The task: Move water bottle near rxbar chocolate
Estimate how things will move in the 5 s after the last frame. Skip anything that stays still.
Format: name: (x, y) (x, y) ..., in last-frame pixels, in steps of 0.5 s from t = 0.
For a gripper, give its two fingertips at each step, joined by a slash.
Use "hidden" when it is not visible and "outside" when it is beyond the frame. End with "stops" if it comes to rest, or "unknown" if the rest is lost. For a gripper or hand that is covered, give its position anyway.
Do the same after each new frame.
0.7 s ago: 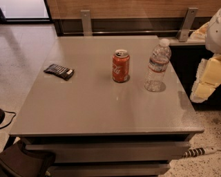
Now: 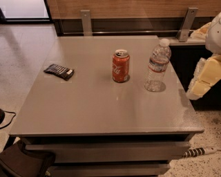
clear plastic water bottle: (157, 67) (157, 67) (157, 67) (157, 67) (157, 67) (157, 67) (157, 67) (155, 67) (155, 67) (154, 63) (153, 55)
robot gripper: (190, 97)/(192, 36) (180, 89)/(192, 35) (171, 85)/(191, 39) (160, 84)/(182, 44) (151, 83)/(172, 49) (143, 79)/(159, 56) (141, 72)/(151, 61) (141, 70)/(149, 61) (140, 69)/(148, 60) (138, 66)/(146, 56) (134, 59)/(144, 49)

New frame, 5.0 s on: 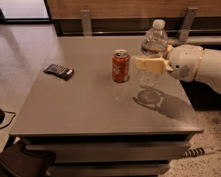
clear plastic water bottle: (153, 55) (130, 56) (108, 57) (90, 57) (82, 57) (77, 57) (82, 62) (81, 63) (79, 63) stops
robot gripper: (134, 59)/(144, 49) (112, 61)/(123, 49) (90, 62)/(102, 49) (72, 63)/(85, 49) (65, 62)/(77, 49) (61, 62)/(73, 50) (66, 65)/(78, 53) (66, 66)/(76, 55) (64, 67)/(75, 55) stops

